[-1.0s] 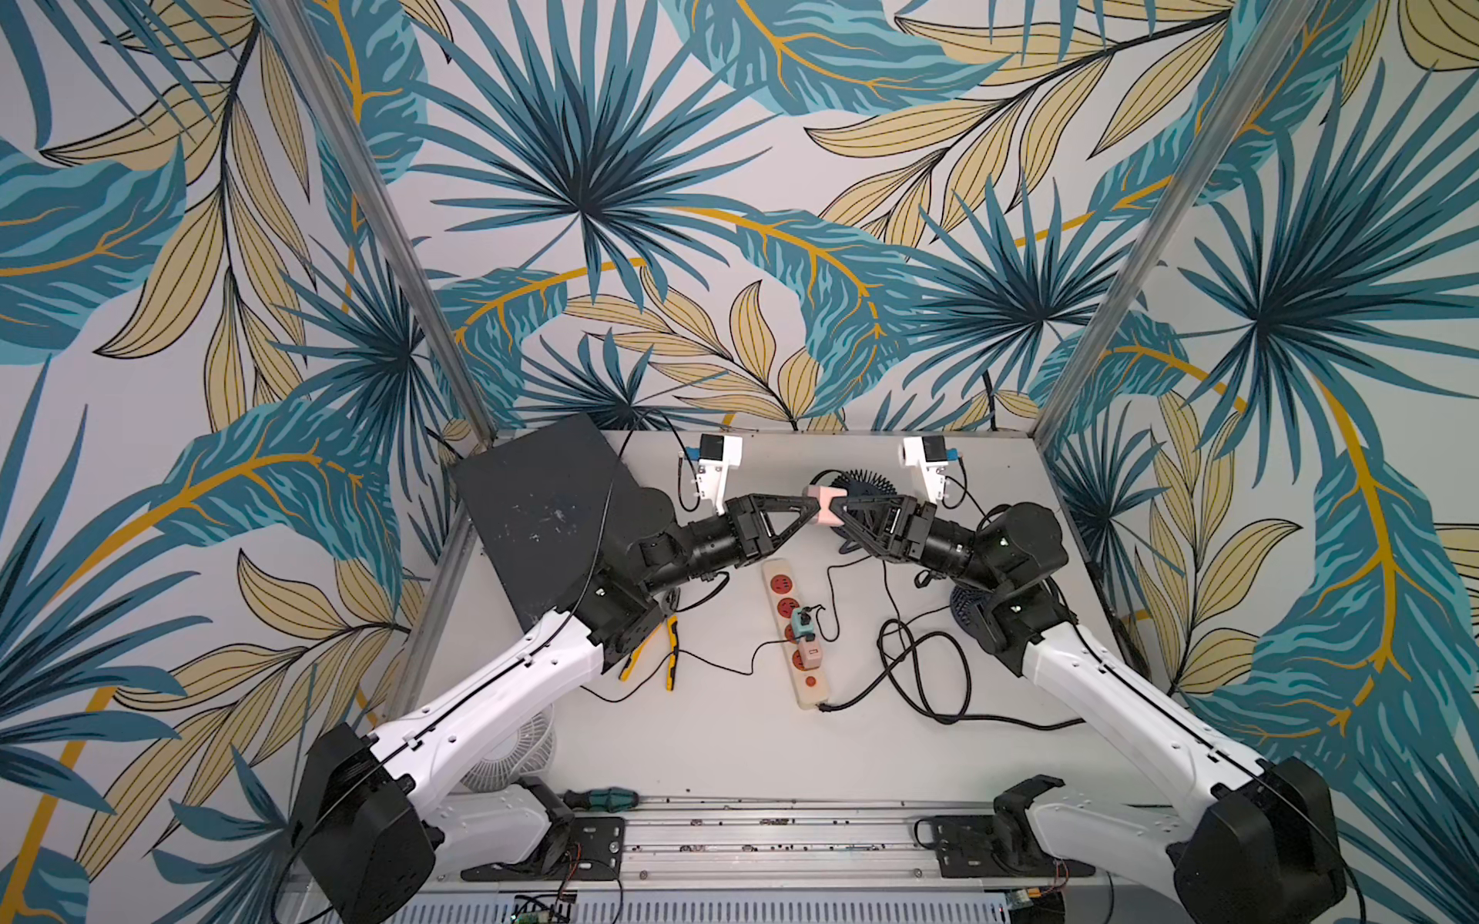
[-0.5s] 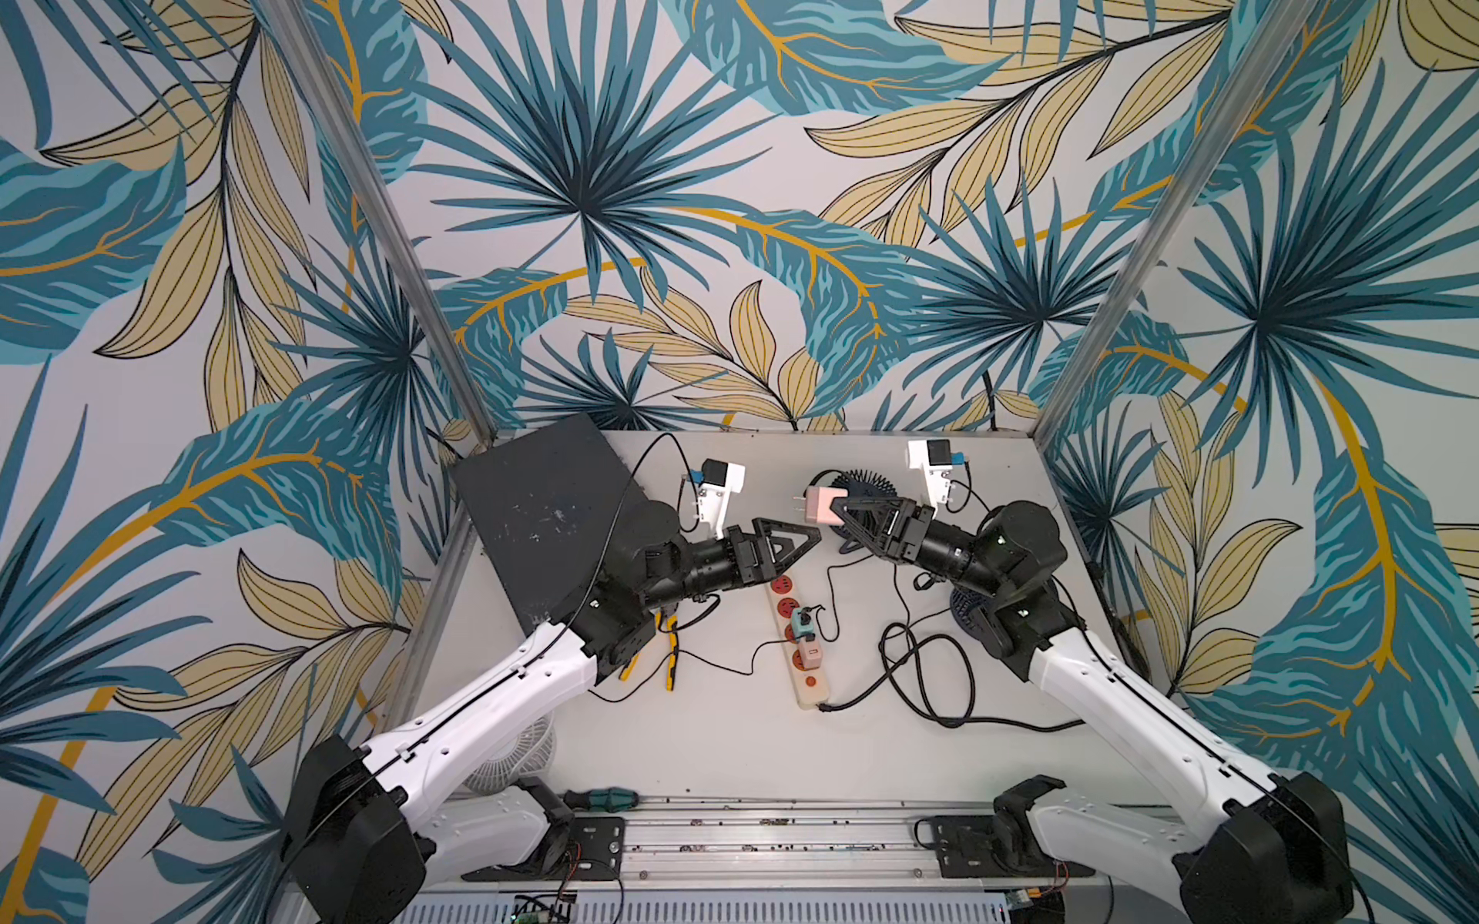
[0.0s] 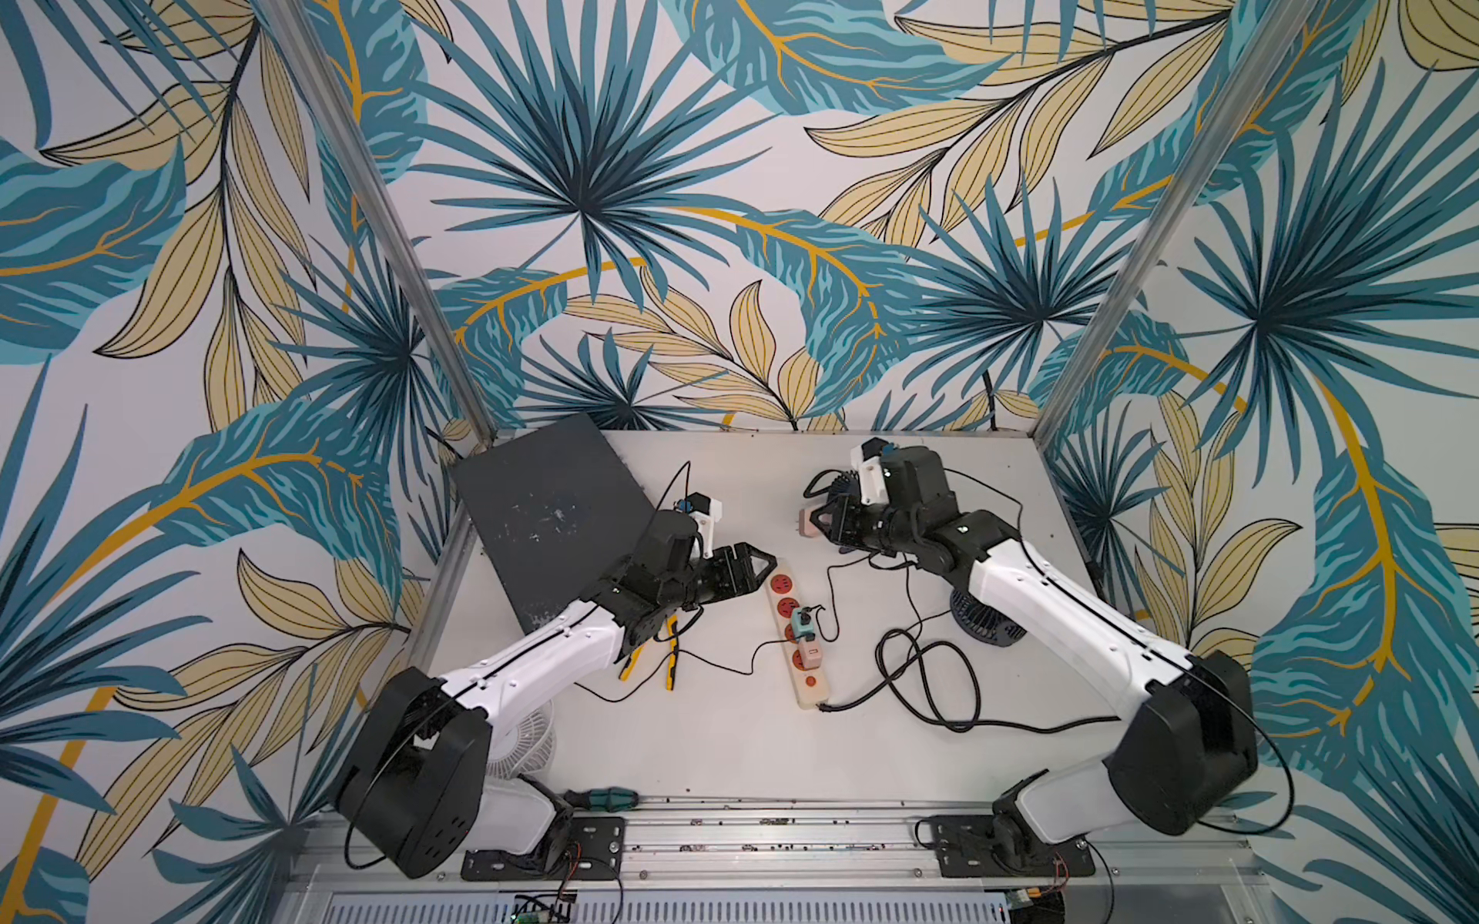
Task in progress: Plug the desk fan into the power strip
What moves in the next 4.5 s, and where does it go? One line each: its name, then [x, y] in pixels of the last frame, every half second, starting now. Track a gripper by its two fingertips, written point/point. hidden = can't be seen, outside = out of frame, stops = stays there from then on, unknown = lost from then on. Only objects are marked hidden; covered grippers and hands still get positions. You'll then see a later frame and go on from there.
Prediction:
pink plug adapter: [813, 520] [798, 547] [790, 561] [787, 564] [783, 568] [780, 574] [781, 577] hidden [781, 577] [781, 577]
robot's left gripper: [743, 571]/[774, 562] [746, 584]/[768, 576] [755, 576]/[774, 570] [754, 582]/[771, 577] [755, 580]/[770, 575] [756, 579]/[769, 575] [749, 578]/[763, 574] [693, 551]/[741, 549] [544, 562]/[606, 548] [567, 563]/[624, 568]
robot's right gripper: [813, 516]/[826, 520] [789, 560]/[803, 561] [786, 570]/[801, 570] [786, 568]/[801, 568] [784, 571]/[798, 569] [780, 581]/[794, 578] [777, 583]/[791, 580] [742, 582]/[795, 572] [935, 537]/[991, 557] [977, 552]/[1035, 571]

